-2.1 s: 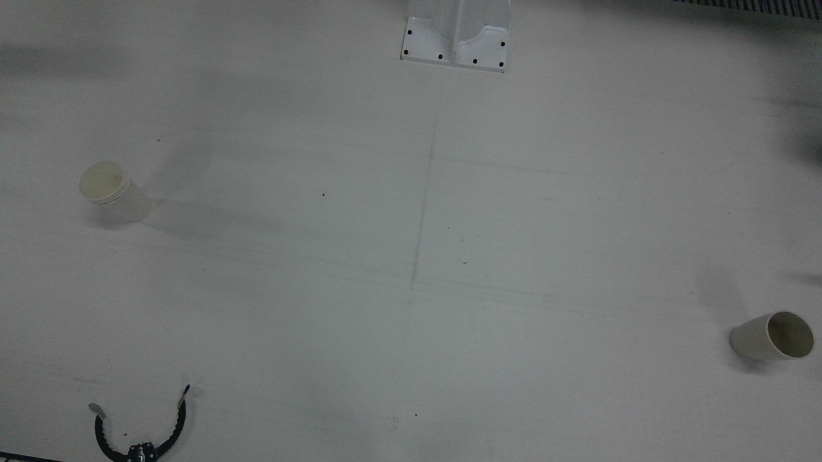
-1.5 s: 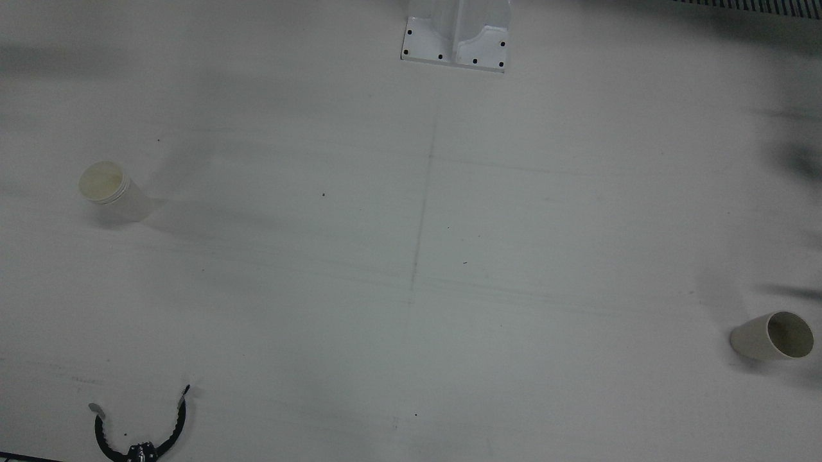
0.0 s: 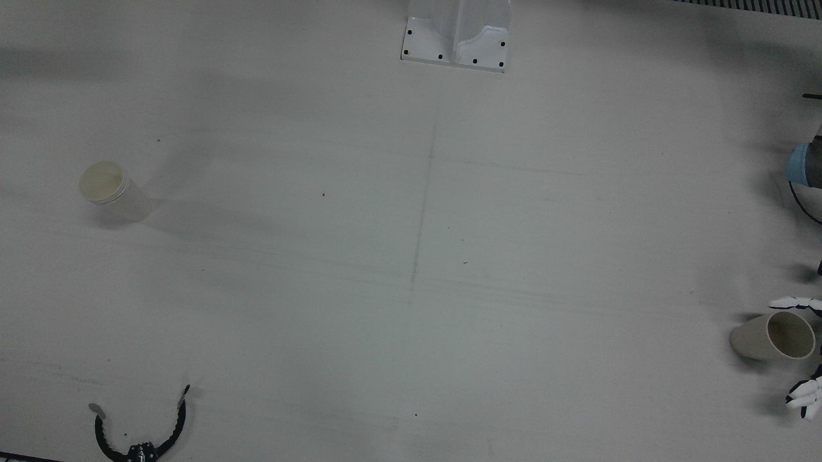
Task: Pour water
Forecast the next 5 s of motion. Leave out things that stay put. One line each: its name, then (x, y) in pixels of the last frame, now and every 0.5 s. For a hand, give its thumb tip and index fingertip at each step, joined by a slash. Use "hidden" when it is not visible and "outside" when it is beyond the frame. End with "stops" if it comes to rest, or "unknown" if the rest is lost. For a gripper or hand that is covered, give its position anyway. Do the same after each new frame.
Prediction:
stack of white paper cups: (116, 193) (116, 193) (116, 193) (116, 193) (116, 193) (115, 192) (114, 191) (113, 190) (125, 184) (138, 178) (103, 160)
beige cup: (772, 336) (768, 335) (765, 333) (762, 332) (761, 332) (759, 331) (756, 328) (753, 326) (759, 322) (766, 319) (750, 311)
left robot hand: outside outside outside outside outside outside outside (62, 140)/(11, 219) (100, 146)/(78, 214) (138, 152)/(145, 208) (119, 151)/(115, 189)
right robot hand: (769, 304)/(787, 398) (755, 307)/(770, 378) (740, 310)/(753, 358) (728, 312)/(740, 343) (729, 313)/(742, 343) (727, 311)/(740, 341) (723, 308)/(737, 339) (719, 304)/(733, 336) (727, 300)/(741, 333) (734, 297)/(749, 329) (719, 288)/(732, 320)

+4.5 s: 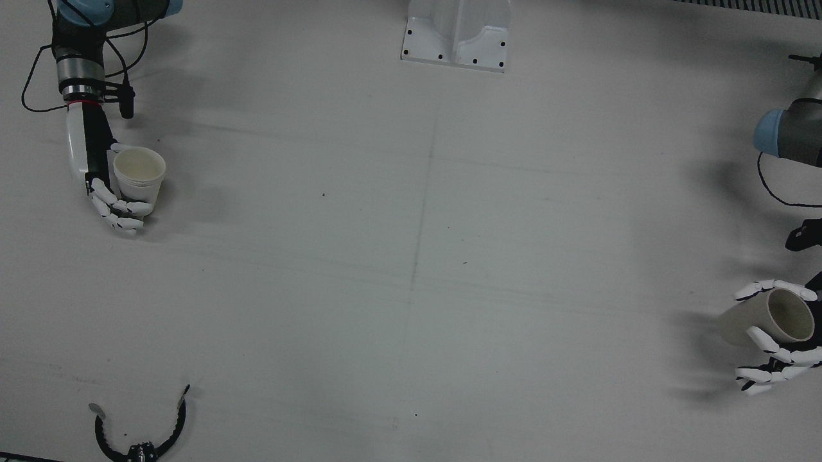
stack of white paper cups: (139, 177) (99, 158) (60, 139) (26, 111) (17, 45) (52, 5) (173, 17) (295, 28) (323, 40) (143, 54) (1, 64)
beige cup: (767, 318) (749, 310) (731, 303) (701, 287) (625, 241) (560, 200) (516, 170) (471, 139) (486, 140) (635, 213) (751, 269)
left robot hand: (141, 153)/(150, 208) (117, 150)/(111, 187) (94, 148)/(72, 166) (74, 146)/(41, 149) outside outside outside outside (311, 32)/(331, 95) (143, 53)/(146, 81) (10, 69)/(0, 71)
right robot hand: (735, 296)/(750, 329) (718, 288)/(730, 319) (701, 279)/(711, 310) (676, 262)/(678, 293) (621, 215)/(597, 242) (571, 173)/(527, 198) (532, 144)/(480, 165) (492, 114)/(432, 133) (503, 116)/(449, 135) (627, 189)/(607, 213) (724, 246)/(732, 275)

